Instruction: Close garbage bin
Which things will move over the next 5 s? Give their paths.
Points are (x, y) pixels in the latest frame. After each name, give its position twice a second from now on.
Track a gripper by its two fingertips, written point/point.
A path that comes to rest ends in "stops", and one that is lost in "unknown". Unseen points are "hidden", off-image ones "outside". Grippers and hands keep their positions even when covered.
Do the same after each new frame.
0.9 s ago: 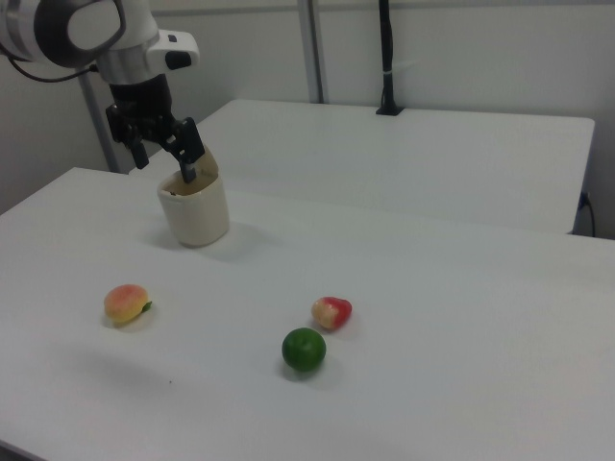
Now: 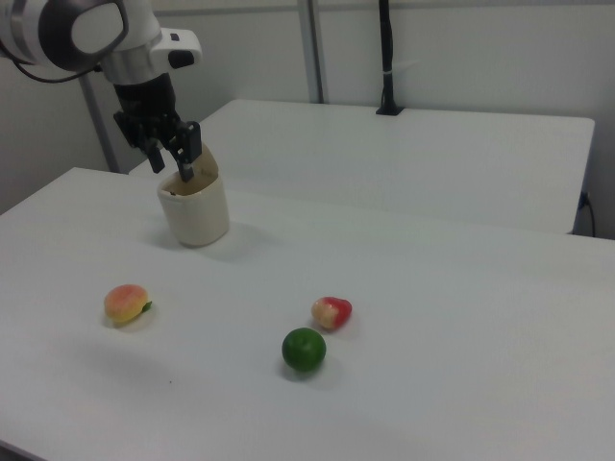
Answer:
cream garbage bin lid: (196, 154) (196, 154) (196, 154) (196, 154) (196, 154) (196, 154) (196, 154) (193, 161) (191, 167) (189, 173) (189, 180)
robot gripper: (158, 170)/(187, 180) (179, 170)/(185, 170) (182, 139)/(186, 139) (183, 108)/(187, 107) (189, 116)/(193, 115) (195, 127)/(199, 127) (200, 138)/(204, 139) (194, 148)/(198, 149) (188, 159)/(192, 159) (182, 170)/(186, 170) (178, 181)/(182, 181)

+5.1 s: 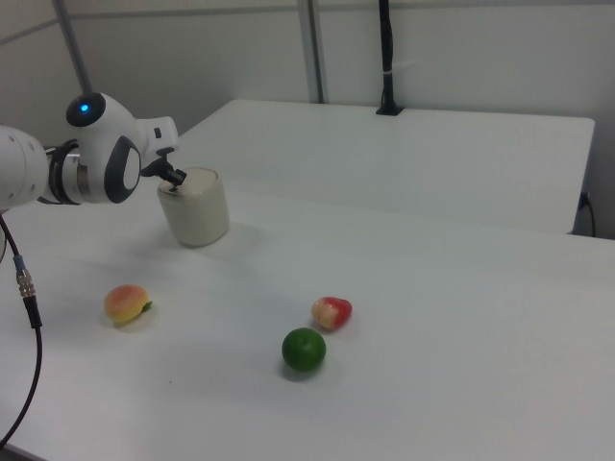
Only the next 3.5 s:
robot gripper: (177, 183)/(181, 183) (176, 184)/(180, 184) (176, 185)/(180, 185) (171, 177)/(176, 176) (166, 169)/(171, 167) (155, 167)/(177, 171) (144, 166)/(183, 176) (138, 165)/(186, 179)

